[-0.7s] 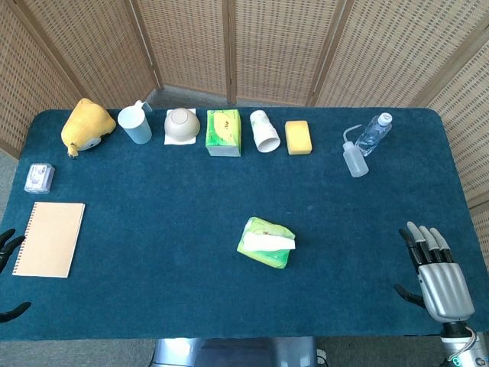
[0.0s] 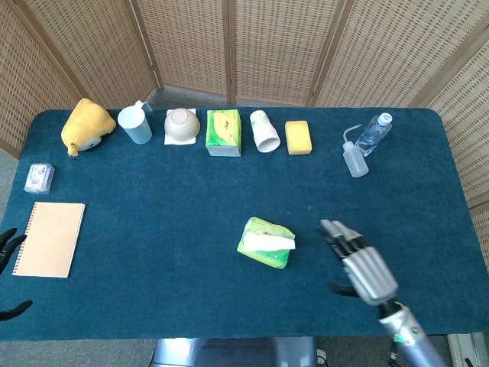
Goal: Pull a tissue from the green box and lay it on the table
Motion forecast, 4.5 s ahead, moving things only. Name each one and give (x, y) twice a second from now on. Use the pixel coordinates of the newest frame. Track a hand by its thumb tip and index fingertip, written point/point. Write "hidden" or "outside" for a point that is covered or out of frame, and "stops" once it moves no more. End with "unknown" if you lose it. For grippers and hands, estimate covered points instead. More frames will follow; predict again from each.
white tissue: (268, 242) (268, 242) (268, 242) (264, 238) (251, 239) (218, 258) (202, 276) (209, 288) stops
left robot hand: (31, 302)/(26, 236) (28, 299)/(21, 233) (26, 297)/(17, 232) (25, 297)/(16, 232) (25, 297)/(15, 231) (23, 297)/(14, 231) (22, 297)/(13, 230) (23, 297)/(15, 231) (28, 300)/(21, 234) (31, 302)/(26, 236)
right robot hand: (329, 284)/(319, 230) (300, 267)/(289, 225) (276, 251)/(264, 223) (270, 241)/(263, 228) (259, 230)/(251, 219) (217, 236)/(209, 226) (192, 249)/(180, 226) (208, 253)/(187, 208) (258, 250)/(237, 199) (341, 259)/(332, 207)

